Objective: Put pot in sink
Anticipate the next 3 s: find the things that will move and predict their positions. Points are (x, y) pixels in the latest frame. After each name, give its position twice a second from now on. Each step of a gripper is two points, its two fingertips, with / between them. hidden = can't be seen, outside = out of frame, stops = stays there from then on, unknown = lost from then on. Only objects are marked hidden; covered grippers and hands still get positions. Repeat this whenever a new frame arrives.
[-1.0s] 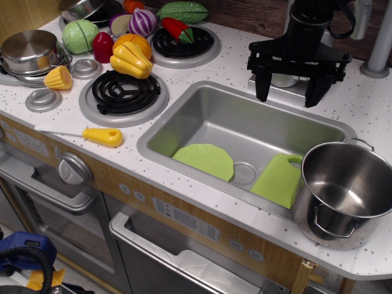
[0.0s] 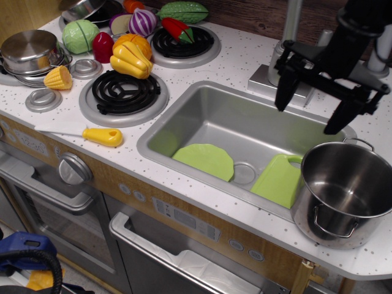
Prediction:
large stainless steel pot: (344, 194) (344, 194) (344, 194) (342, 192) (319, 167) (292, 154) (265, 142)
black robot gripper: (281, 110)/(328, 134) (292, 131)/(344, 151) (279, 159)/(328, 178) (285, 165)/(307, 174) (284, 136)/(292, 139) (260, 126)/(267, 129) (237, 116)/(243, 119)

